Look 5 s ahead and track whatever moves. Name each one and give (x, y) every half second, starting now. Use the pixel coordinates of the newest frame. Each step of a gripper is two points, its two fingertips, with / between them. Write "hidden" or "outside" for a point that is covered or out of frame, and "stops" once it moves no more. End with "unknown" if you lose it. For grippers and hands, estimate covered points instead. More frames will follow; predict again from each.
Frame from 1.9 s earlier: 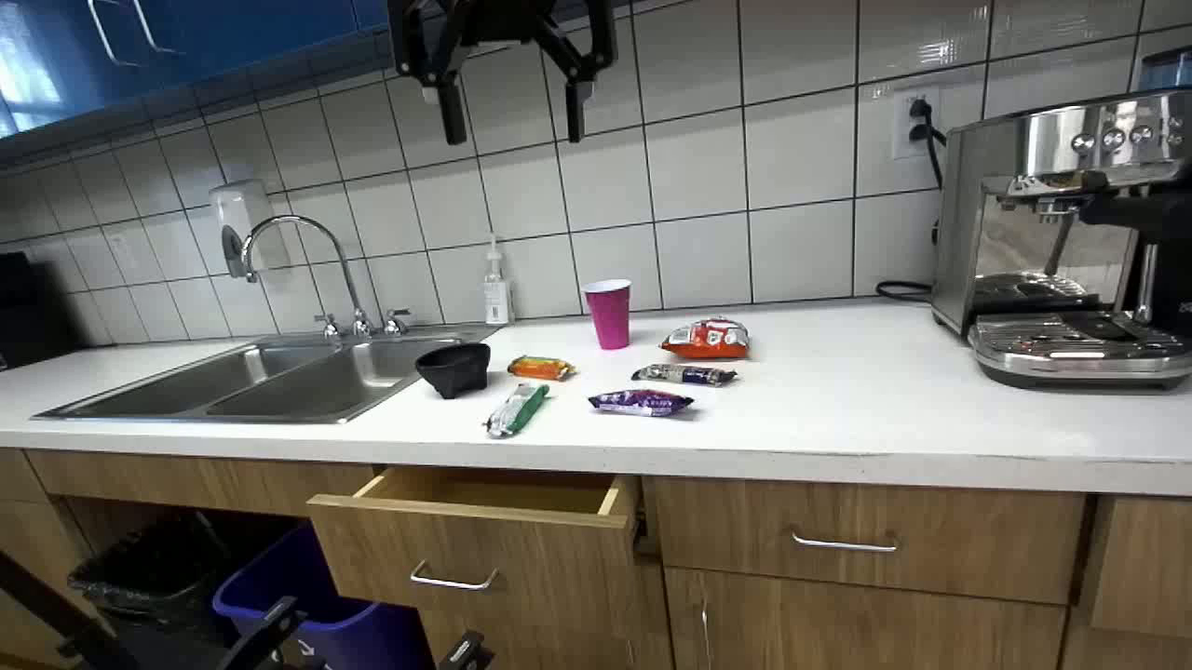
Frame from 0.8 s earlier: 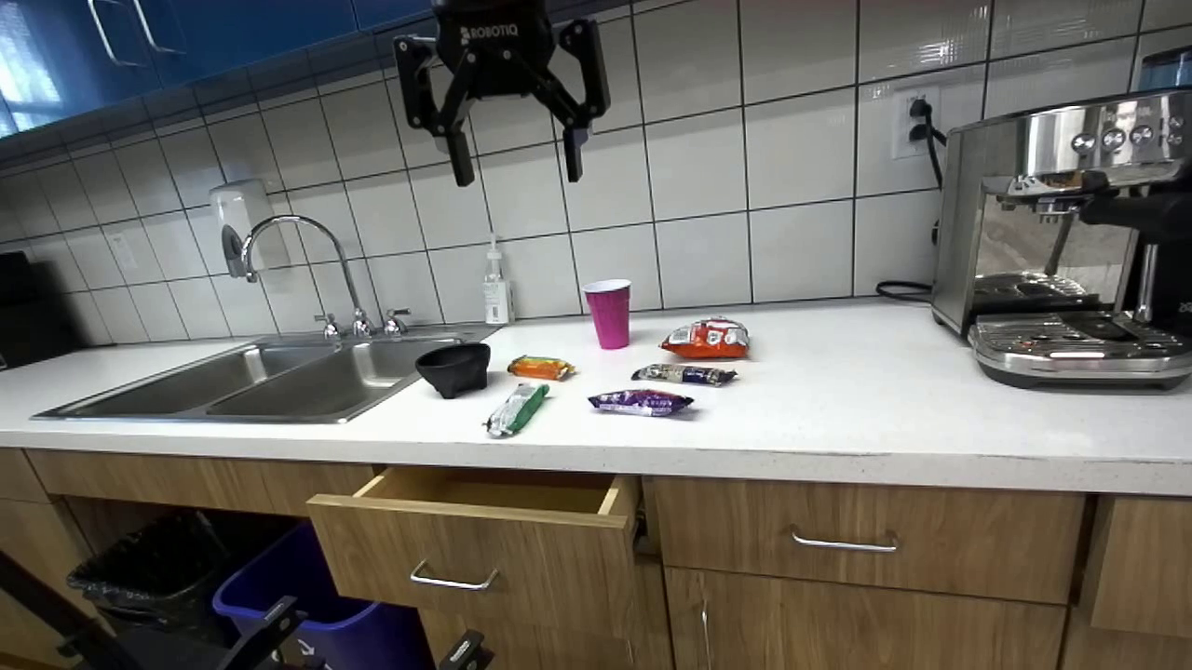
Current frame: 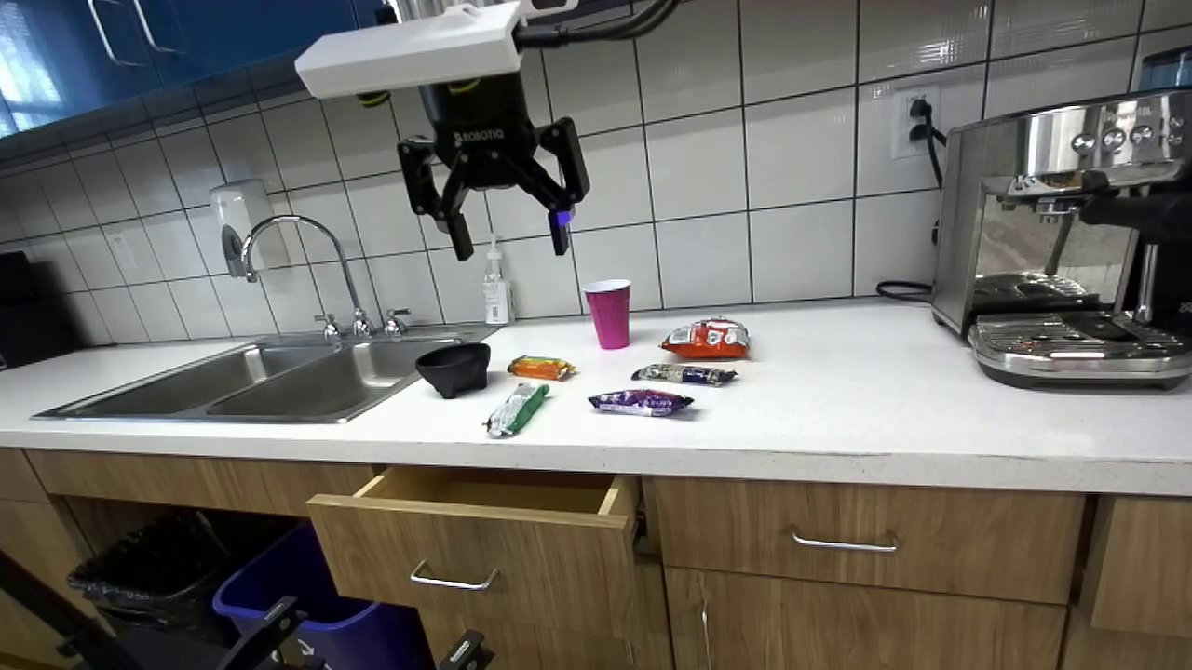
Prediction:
gripper: (558, 252)/(470, 257) (540, 292)/(456, 297) (542, 313)/(463, 319) (537, 343)/(464, 348) (532, 379)/(463, 380) (533, 414)/(466, 415) (529, 450)/(462, 451) (522, 479)/(457, 479) (517, 497)/(454, 496) (519, 501)/(458, 498) (520, 508)/(460, 505)

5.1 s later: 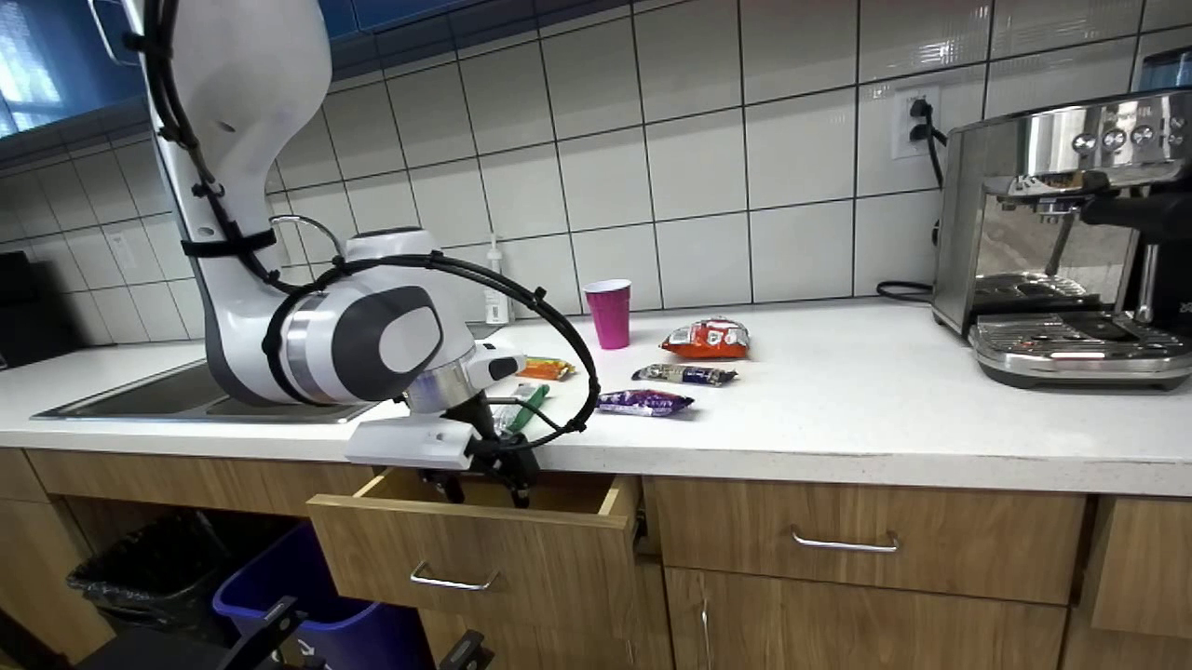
wooden drawer with metal handle: (482, 545) (478, 550) (471, 558) (471, 559) (468, 562) (465, 564) (464, 565) stops
gripper: (520, 508)/(460, 505) (516, 517)/(455, 513) (512, 533)/(449, 529) (511, 537)/(448, 534) (510, 547)/(446, 543) (508, 558)/(444, 553) (507, 564)/(442, 560) (507, 563)/(441, 561) (506, 568)/(439, 567) (505, 572)/(437, 570) (503, 577)/(435, 575)

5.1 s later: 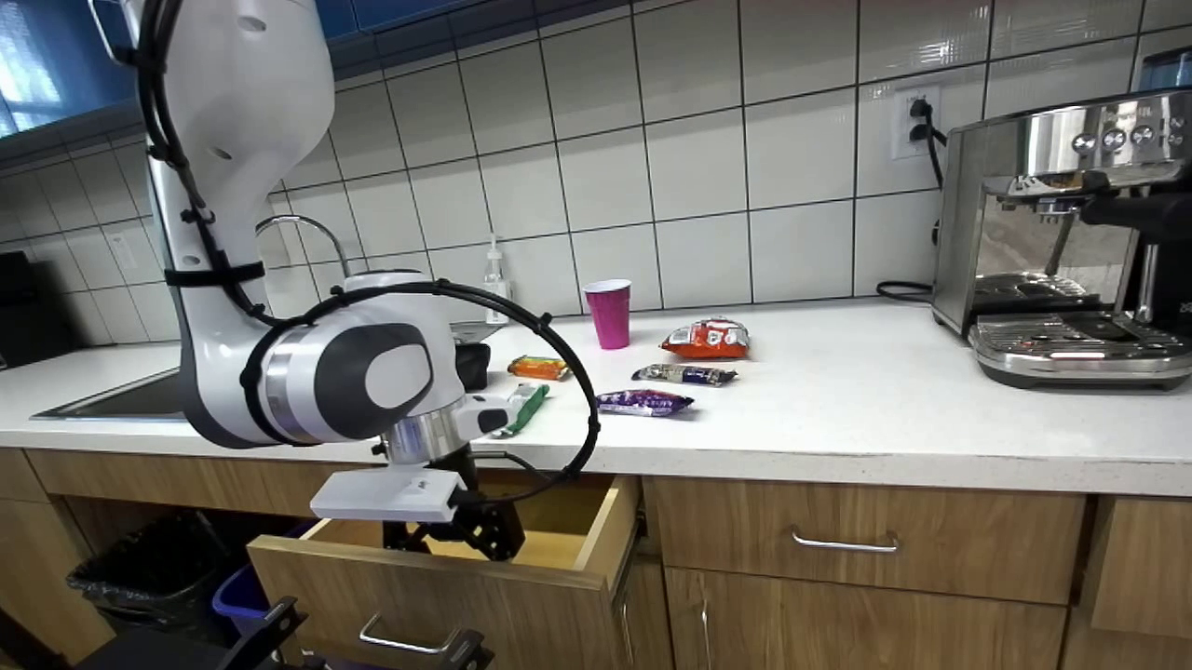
gripper: (500, 583)/(431, 581) (493, 596)/(423, 592) (487, 601)/(417, 597) (479, 582)/(411, 579) (482, 532)/(416, 530) (476, 483)/(412, 481) (471, 437)/(407, 435) (467, 379)/(398, 376) (453, 347)/(377, 345) (453, 347)/(377, 344) (469, 349)/(395, 348)

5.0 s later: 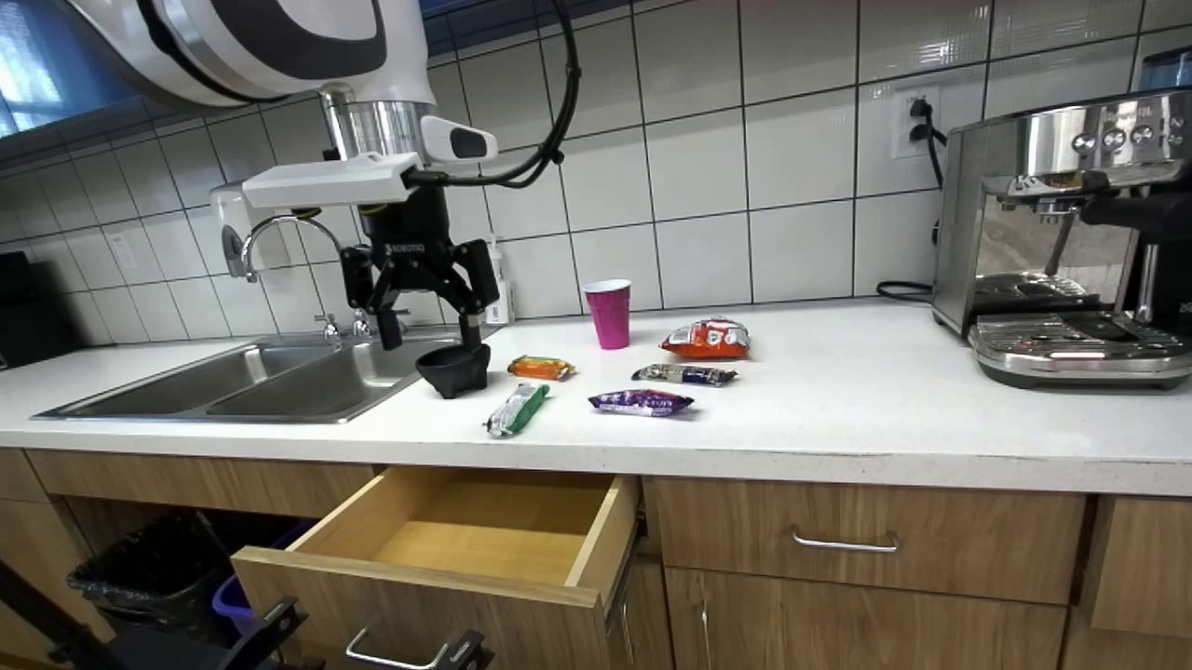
gripper: (469, 349)/(395, 348) (491, 348)/(421, 348) (508, 349)/(444, 350) (522, 356)/(463, 357) (536, 366)/(480, 367) (542, 379)/(488, 381) (548, 393)/(494, 395) (551, 397)/(498, 399) (541, 405)/(511, 406) (537, 403)/(513, 404) (523, 398)/(498, 399)

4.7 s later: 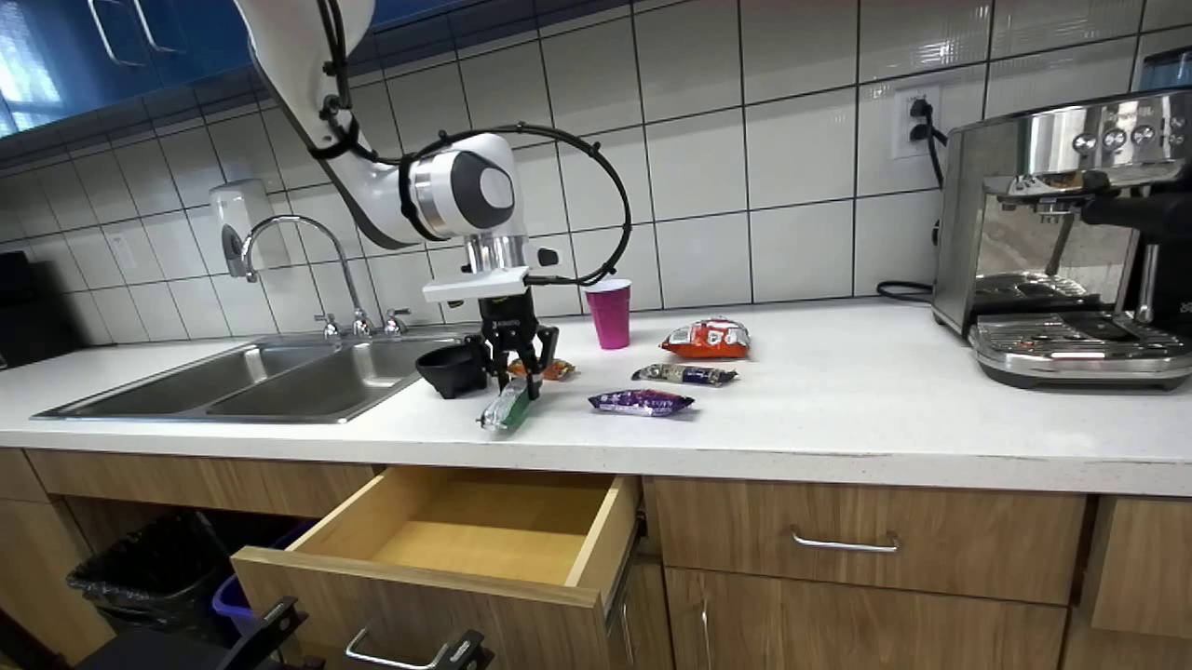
green snack bar: (507, 406) (482, 409) (445, 430) (417, 455) (410, 476) (466, 545) (472, 559) stops
gripper: (533, 399)/(508, 400) (513, 403)/(487, 404) (486, 421)/(461, 418) (463, 442)/(442, 435) (460, 464)/(445, 452) (472, 480)/(456, 458) (484, 488)/(465, 454) (481, 474)/(462, 441) (473, 449)/(449, 420) (478, 421)/(447, 397) (496, 382)/(460, 365)

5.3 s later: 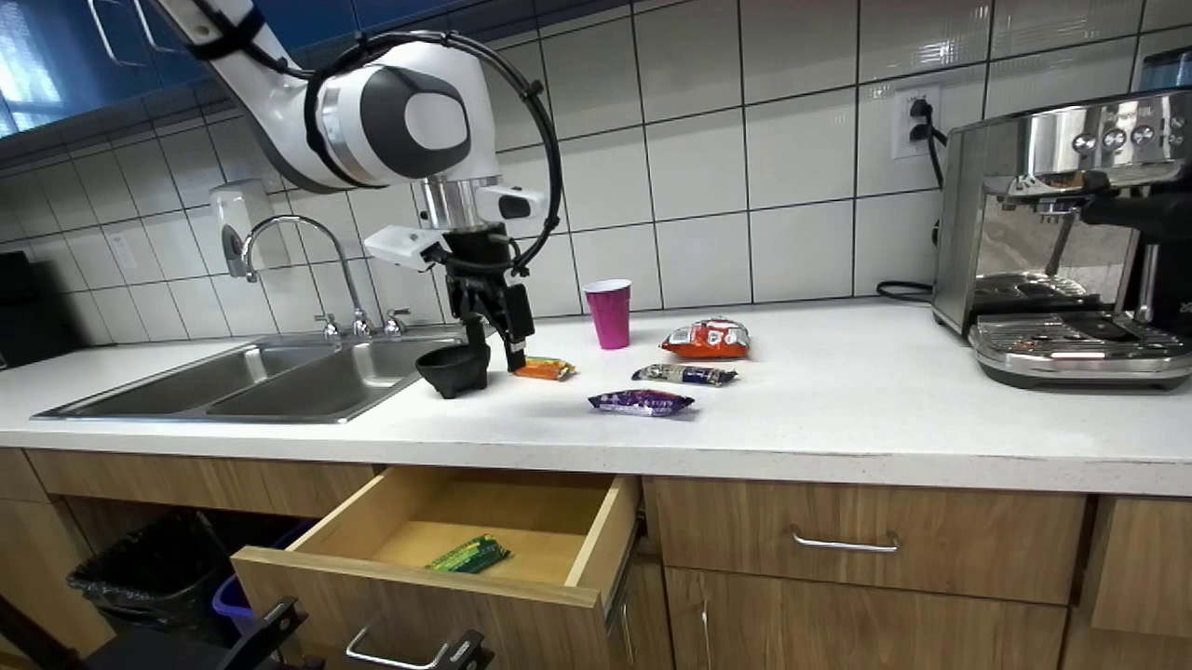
purple snack bar: (641, 402) (641, 402) (641, 402) (641, 402) (641, 402) (641, 402) (641, 402) (639, 400) (623, 401) (588, 407) (553, 413)
gripper: (515, 368)/(479, 352) (558, 362)/(523, 346) (595, 362)/(563, 345) (625, 377)/(596, 357) (638, 399)/(612, 377) (647, 413)/(623, 389) (654, 415)/(631, 391) (649, 415)/(639, 404) (647, 408)/(642, 402) (622, 399)/(617, 394) (575, 414)/(571, 408)

